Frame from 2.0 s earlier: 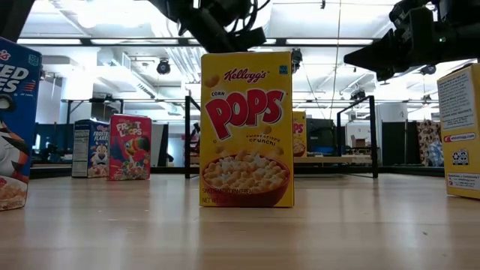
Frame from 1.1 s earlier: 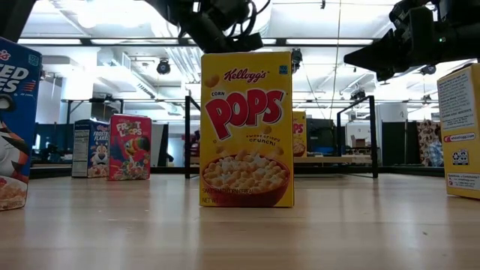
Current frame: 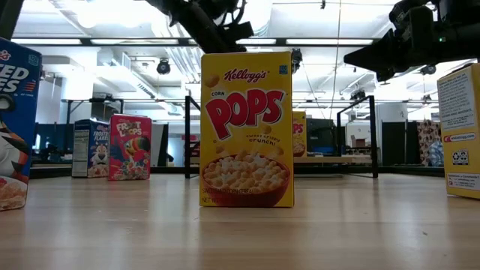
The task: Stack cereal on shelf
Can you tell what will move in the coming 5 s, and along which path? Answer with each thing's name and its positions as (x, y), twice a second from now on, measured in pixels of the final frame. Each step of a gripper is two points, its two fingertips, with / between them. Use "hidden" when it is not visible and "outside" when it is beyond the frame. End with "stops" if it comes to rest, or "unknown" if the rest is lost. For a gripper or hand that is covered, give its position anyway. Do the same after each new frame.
robot's left gripper: (248, 85)/(252, 87) (250, 78)/(254, 78) (249, 86)/(254, 87) (222, 94)/(224, 94) (210, 69)/(211, 71) (202, 55)/(205, 59) (199, 58)/(203, 63) stops
robot's right gripper: (344, 59)/(344, 59) (344, 63)/(344, 63) (340, 50)/(340, 50) (311, 41)/(311, 41) (292, 48)/(292, 48) (276, 66)/(276, 66) (257, 85)/(257, 85) (251, 91)/(251, 91) (252, 93)/(252, 93) (266, 100)/(261, 101) (259, 103)/(254, 105)

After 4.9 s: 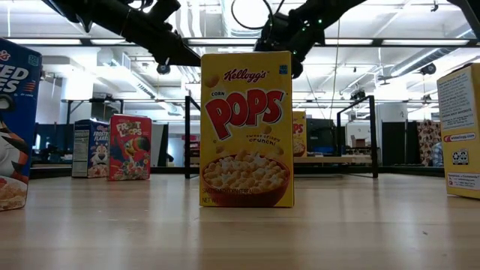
robot's right gripper: (260, 98)/(255, 100) (255, 108)/(251, 109) (255, 97)/(251, 100) (256, 108)/(251, 111) (255, 110)/(252, 111) (258, 110)/(257, 111) (262, 110)/(262, 111) (264, 113)/(263, 113) (264, 115)/(264, 115) (265, 114)/(264, 115) (284, 108)/(283, 108)

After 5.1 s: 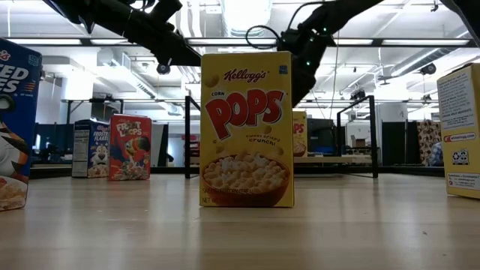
yellow Corn Pops box: (292, 134) (292, 134) (293, 134) (298, 133) (303, 133) (308, 133) (311, 133) stops
robot's right gripper: (287, 111)/(286, 111) (289, 112)/(288, 112) (292, 117)/(291, 117) (298, 117)/(297, 117) (305, 118)/(303, 118) (310, 119)/(309, 119) (309, 118)/(307, 118) (314, 118)/(311, 119) stops

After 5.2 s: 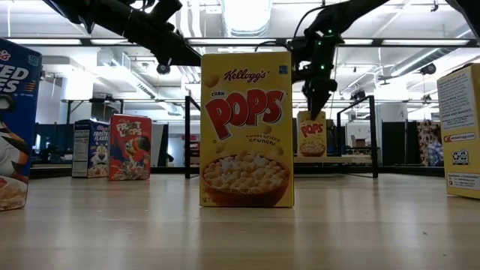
robot's right gripper: (313, 117)/(310, 116) (295, 97)/(296, 98) (266, 104)/(266, 106) (264, 110)/(265, 111) (265, 116)/(266, 116) (264, 117)/(265, 117) (268, 117)/(267, 116) stops

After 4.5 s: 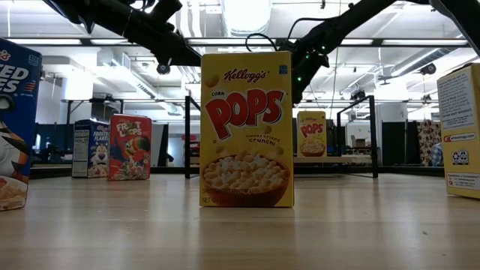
robot's left gripper: (201, 58)/(205, 63) (201, 58)/(205, 63) (202, 56)/(206, 60) (203, 52)/(208, 56) (204, 50)/(208, 53) (206, 45)/(210, 48) (206, 45)/(210, 47) stops
robot's right gripper: (270, 120)/(270, 119) (270, 116)/(270, 116) (266, 83)/(266, 87) (266, 42)/(263, 58) (341, 9)/(332, 38) outside/(450, 35) (464, 21)/(426, 44) (470, 18)/(430, 45) outside/(457, 73) outside/(470, 92) outside/(476, 94)

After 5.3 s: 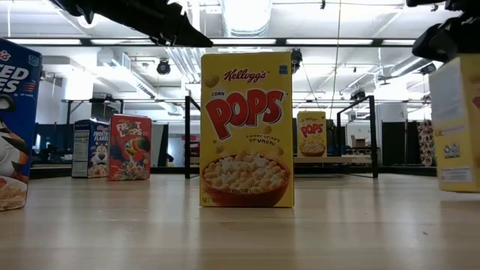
yellow Corn Pops box: (478, 124) (393, 101) (307, 79) (315, 110) (317, 122) (318, 130) stops
robot's right gripper: outside/(471, 88) (341, 16)/(336, 33) (307, 58)/(306, 63) (317, 95)/(315, 98) (313, 103)/(311, 106) (316, 113)/(313, 115) (315, 113)/(313, 115) (313, 114)/(311, 115) (314, 114)/(311, 115) (313, 113)/(311, 115) (313, 90)/(312, 93)

